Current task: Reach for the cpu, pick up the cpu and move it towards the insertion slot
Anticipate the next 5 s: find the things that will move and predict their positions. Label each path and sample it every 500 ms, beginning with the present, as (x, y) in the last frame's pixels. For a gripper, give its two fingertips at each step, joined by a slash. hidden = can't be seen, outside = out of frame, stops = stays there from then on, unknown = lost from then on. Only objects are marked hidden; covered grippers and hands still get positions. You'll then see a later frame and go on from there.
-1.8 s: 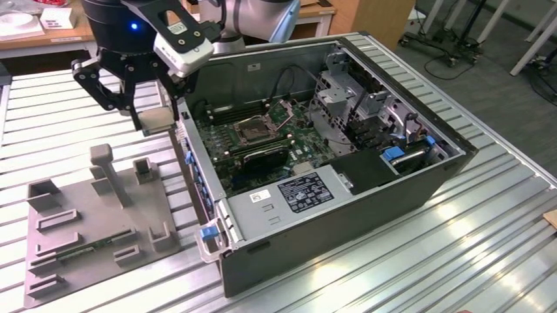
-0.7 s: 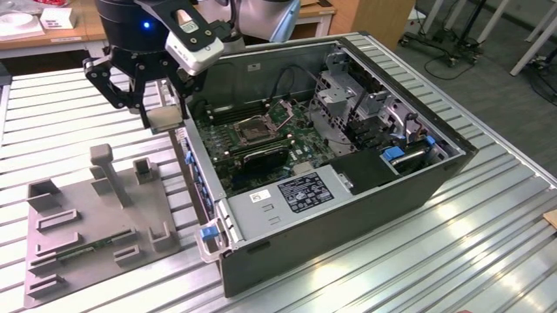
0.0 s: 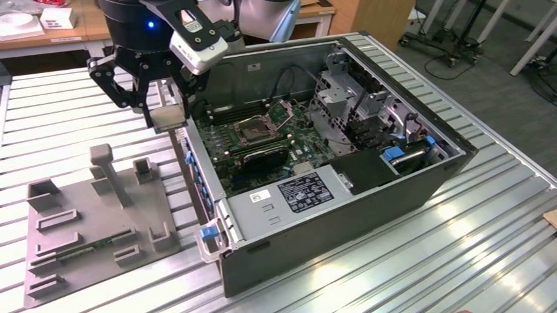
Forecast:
square silver CPU: (168, 117) (171, 117) (174, 116) (177, 116) (181, 115) (184, 114) (189, 113) (195, 112) (201, 110) (207, 109) (213, 108)
robot gripper: (151, 126)/(188, 116) (153, 126)/(190, 116) (156, 125)/(193, 115) (160, 124)/(196, 115) (164, 124)/(200, 114) (167, 123)/(203, 113) (172, 122)/(208, 112) (179, 120)/(213, 111) (185, 119)/(219, 109) (192, 118)/(225, 108) (198, 117)/(231, 107)

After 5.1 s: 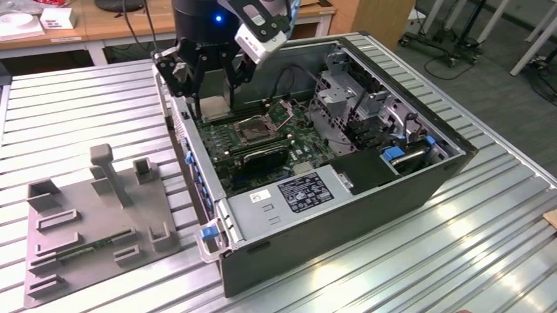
square silver CPU: (214, 108) (218, 107) (218, 107) (218, 107) (218, 107) (218, 108) (218, 109) (220, 109) (222, 109) stops
robot gripper: (199, 116)/(231, 107) (203, 116)/(235, 106) (203, 116)/(236, 106) (204, 116)/(236, 106) (204, 116)/(236, 107) (204, 117)/(236, 107) (204, 118)/(236, 108) (205, 118)/(238, 108) (208, 118)/(240, 108) stops

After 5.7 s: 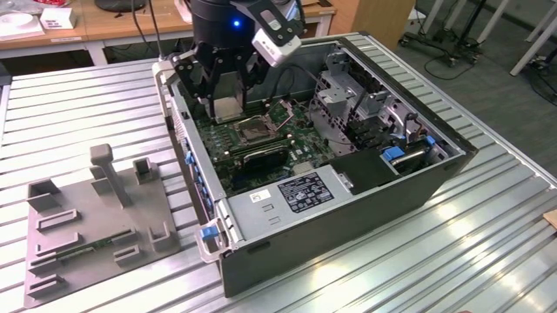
square silver CPU: (227, 109) (228, 109) (228, 109) (232, 108) (236, 107) (239, 106) (242, 106) (244, 105) stops
robot gripper: (212, 116)/(244, 107) (213, 116)/(244, 107) (213, 116)/(245, 107) (217, 116)/(248, 106) (221, 115)/(252, 106) (225, 114)/(256, 105) (228, 113)/(258, 105) (230, 113)/(260, 104) stops

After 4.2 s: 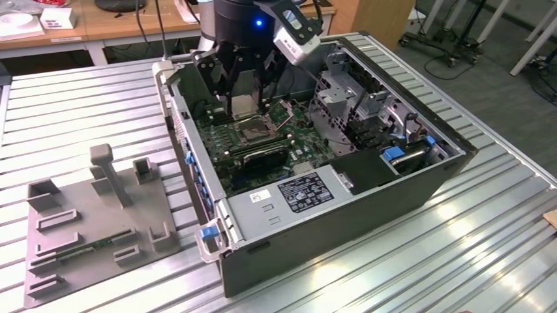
square silver CPU: (244, 105) (246, 106) (249, 106) (255, 105) (259, 104) (260, 103) (259, 103) (257, 100) (255, 97) (253, 94) (251, 91)
robot gripper: (230, 113)/(260, 104) (232, 114)/(262, 105) (236, 114)/(265, 105) (242, 113)/(271, 104) (246, 112)/(274, 103) (247, 111)/(276, 102) (246, 110)/(275, 102) (244, 107)/(273, 99) (242, 104)/(270, 96) (240, 101)/(268, 93) (238, 98)/(265, 90)

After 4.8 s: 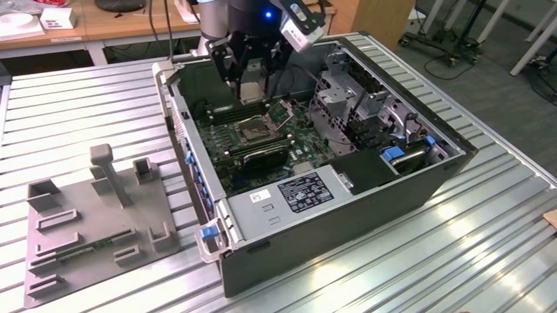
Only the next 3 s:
square silver CPU: (252, 92) (249, 89) (247, 86) (245, 83) stops
robot gripper: (238, 99)/(266, 91) (236, 96)/(264, 88) (234, 92)/(261, 85) (231, 89)/(259, 82) (233, 88)/(260, 81) stops

